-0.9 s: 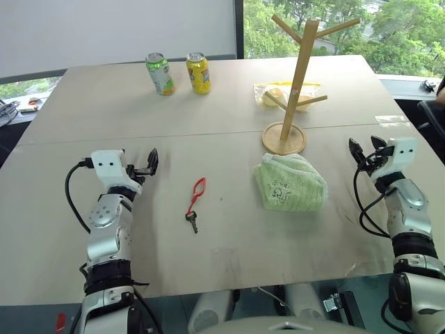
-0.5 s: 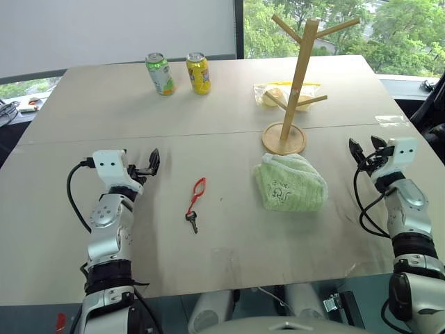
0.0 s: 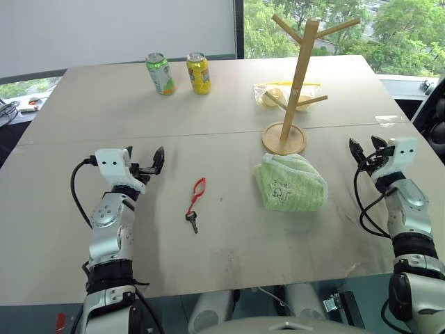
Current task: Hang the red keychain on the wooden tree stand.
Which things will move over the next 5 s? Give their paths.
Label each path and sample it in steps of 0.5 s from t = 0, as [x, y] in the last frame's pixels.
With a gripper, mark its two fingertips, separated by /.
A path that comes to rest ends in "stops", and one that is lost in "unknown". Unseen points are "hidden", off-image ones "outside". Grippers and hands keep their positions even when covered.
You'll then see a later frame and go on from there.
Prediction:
green towel: [291, 183] [291, 183] [291, 183] [288, 176] [286, 170] [366, 142] [411, 138] [408, 150] stops
left gripper: [131, 146]/[163, 146] [210, 194]/[229, 223] [221, 213]/[238, 249] [223, 213]/[239, 248] [226, 209]/[243, 245] [231, 200]/[248, 235] [233, 197]/[249, 231] [231, 200]/[248, 234] [229, 188]/[250, 214] [189, 196]/[218, 202] [179, 202]/[207, 198]
right gripper: [350, 138]/[371, 136] [318, 170]/[332, 152] [292, 205]/[301, 181] [284, 203]/[291, 179] [292, 189]/[295, 180] [374, 153]/[379, 148] [413, 144]/[423, 141] [379, 155]/[412, 151] [347, 157]/[375, 143] [310, 217]/[321, 187] [300, 228]/[308, 195]

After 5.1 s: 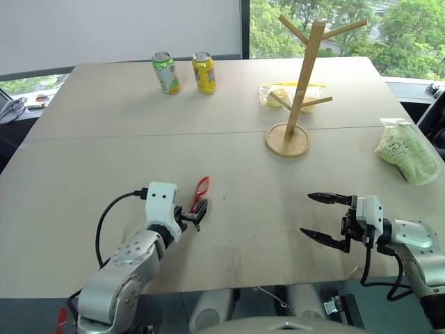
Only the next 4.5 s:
red keychain with key: [198, 203] [198, 203] [194, 200] [199, 173] [251, 111] [291, 115] [294, 105] [296, 103] [304, 104] [300, 111]
left gripper: [178, 202]/[207, 198] [186, 200]/[211, 196] [193, 195]/[197, 195] [200, 169]/[204, 169] [251, 113]/[255, 116] [291, 114]/[294, 118] [292, 105]/[296, 108] [294, 102]/[298, 104] [302, 104]/[306, 106] [282, 95]/[316, 113]
right gripper: [300, 228]/[307, 195] [299, 228]/[308, 196] [298, 227]/[308, 195] [305, 199]/[318, 170] [342, 123]/[364, 99] [345, 115]/[369, 92] [341, 123]/[363, 99] [338, 128]/[359, 104] stops

